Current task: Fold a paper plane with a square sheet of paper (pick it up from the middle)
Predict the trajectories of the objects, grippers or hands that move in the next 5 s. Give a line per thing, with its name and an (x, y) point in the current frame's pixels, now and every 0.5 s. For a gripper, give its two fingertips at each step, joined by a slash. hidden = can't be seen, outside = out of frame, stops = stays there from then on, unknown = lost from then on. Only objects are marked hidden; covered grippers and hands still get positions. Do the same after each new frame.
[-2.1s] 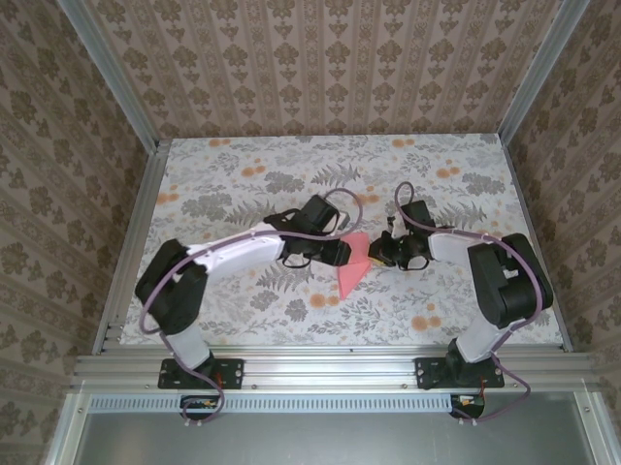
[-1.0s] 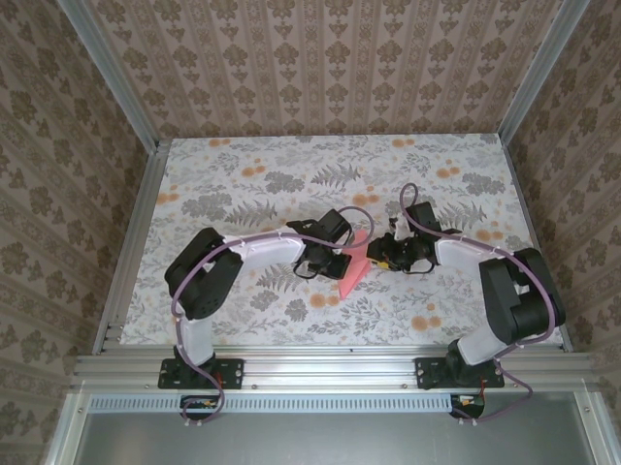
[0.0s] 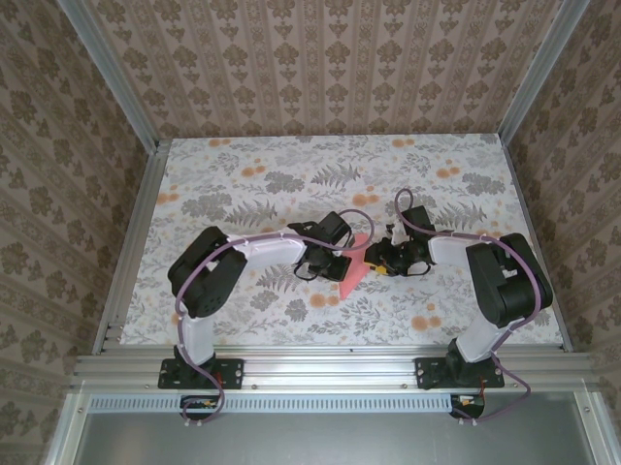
robot's left gripper: (340, 275)/(340, 276) (339, 270)/(340, 270) (339, 271)/(340, 271) (339, 271)/(340, 271) (338, 270)/(347, 274) (343, 281)/(354, 288) (344, 278)/(353, 283) (339, 286)/(350, 294) (341, 281)/(348, 285) (344, 283)/(346, 285) (348, 286)/(348, 286)
robot's right gripper: (363, 262)/(371, 267) (362, 257)/(369, 263) (355, 254)/(362, 259) (355, 260)/(358, 262) stops

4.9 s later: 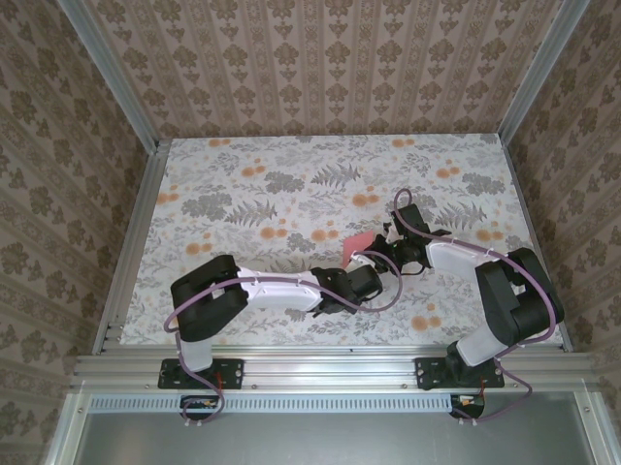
robot's left gripper: (348, 286)/(348, 286) (342, 286)/(342, 286) (344, 285)/(344, 285) (343, 283)/(343, 283) (343, 282)/(344, 282) (343, 281)/(343, 281) (341, 280)/(343, 280) (335, 277)/(339, 277) stops
robot's right gripper: (360, 263)/(361, 264) (357, 259)/(362, 263) (355, 254)/(365, 261) (354, 251)/(360, 254) (352, 259)/(356, 261) (348, 260)/(349, 261) (344, 262)/(345, 263) stops

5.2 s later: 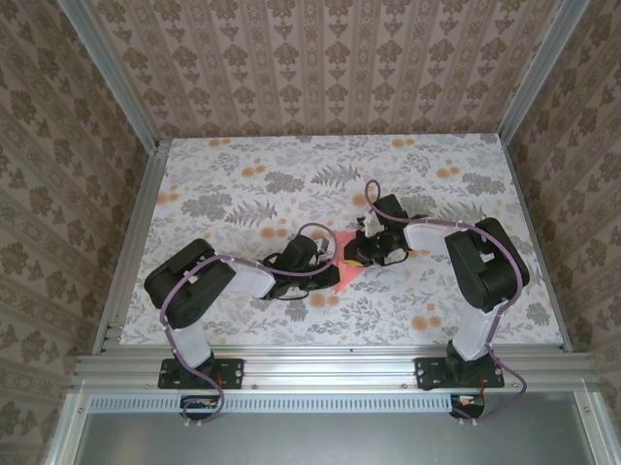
robot's left gripper: (338, 276)/(339, 276) (338, 276)/(338, 276) (335, 274)/(335, 274) (333, 274)/(333, 274) (331, 274)/(332, 274) (329, 276)/(331, 275) (328, 277)/(330, 276) (328, 265)/(329, 265) (337, 274)/(337, 274) (332, 280)/(333, 280) (333, 278)/(333, 278)

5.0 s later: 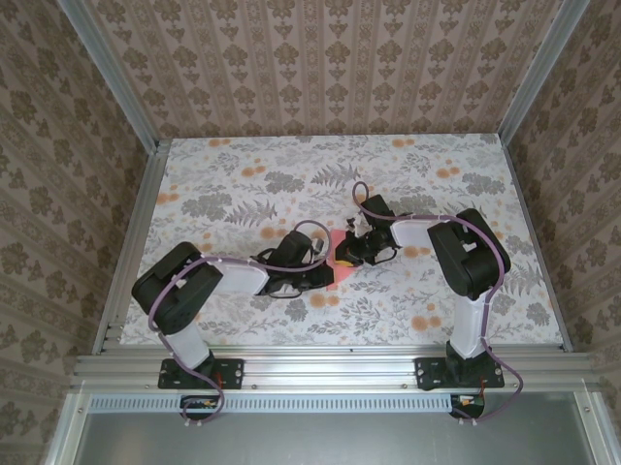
pink folded paper: (343, 256) (343, 256) (343, 256) (343, 256) (342, 255) (342, 255) (342, 254) (348, 242) (348, 248) (348, 254) (348, 260)
robot's left gripper: (333, 278)/(333, 278) (335, 273)/(335, 273) (333, 274)/(333, 274) (333, 275)/(333, 275) (333, 275)/(333, 275) (332, 275)/(333, 275) (332, 275)/(333, 275) (333, 276)/(333, 276) (326, 271)/(327, 271) (343, 267)/(344, 267) (340, 273)/(340, 273)
robot's right gripper: (335, 261)/(337, 262) (335, 261)/(337, 262) (335, 260)/(338, 261) (336, 262)/(337, 263) (336, 252)/(337, 253) (338, 249)/(339, 250) (342, 242)/(344, 243) (348, 227)/(350, 229) (350, 233)/(351, 234) (348, 245)/(350, 246) (348, 246)/(351, 248)

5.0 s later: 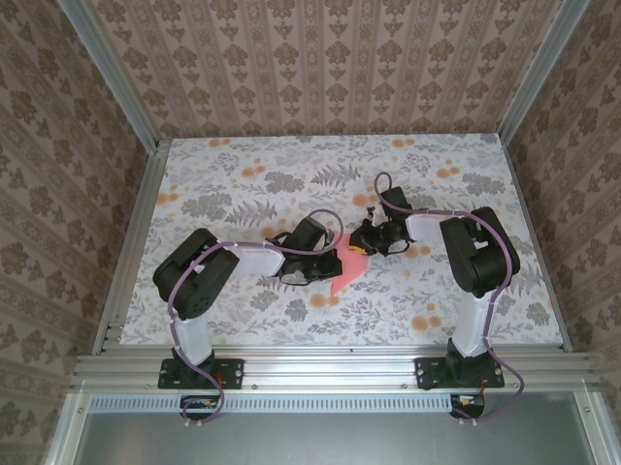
robot's right gripper: (348, 246)/(351, 248) (352, 236)/(356, 238) (352, 232)/(356, 236) (357, 225)/(362, 229) (366, 222)/(372, 226) (375, 250)/(384, 256) (368, 263)/(376, 269) (361, 262)/(369, 268) (367, 263)/(376, 269) (362, 263)/(371, 268) (351, 259)/(359, 265)

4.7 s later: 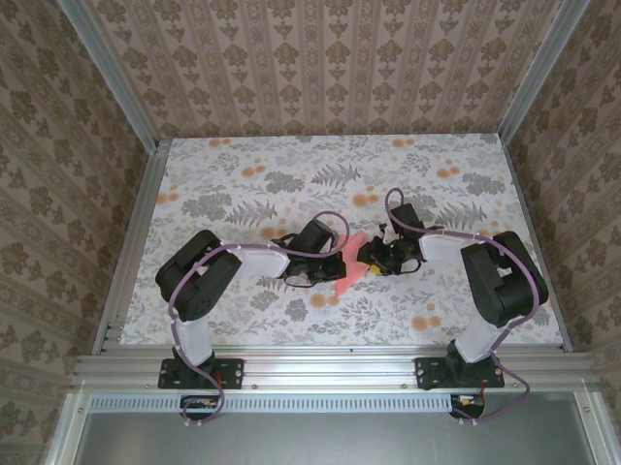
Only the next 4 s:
pink folded paper: (351, 260) (351, 264) (350, 264) (357, 254) (353, 266) (348, 277) (345, 281) stops
robot's left gripper: (343, 276)/(343, 276) (345, 280)/(345, 280) (339, 283)/(340, 283) (308, 263)/(315, 261) (266, 266)/(275, 263) (249, 276)/(259, 271) (255, 282)/(266, 277) (289, 282)/(301, 280) (304, 282)/(316, 280)
robot's right gripper: (357, 262)/(366, 268) (349, 257)/(356, 263) (349, 259)/(350, 259) (366, 235)/(366, 235) (380, 247)/(380, 247) (335, 274)/(342, 269) (322, 269)/(344, 260) (351, 286)/(352, 286) (349, 282)/(350, 282)

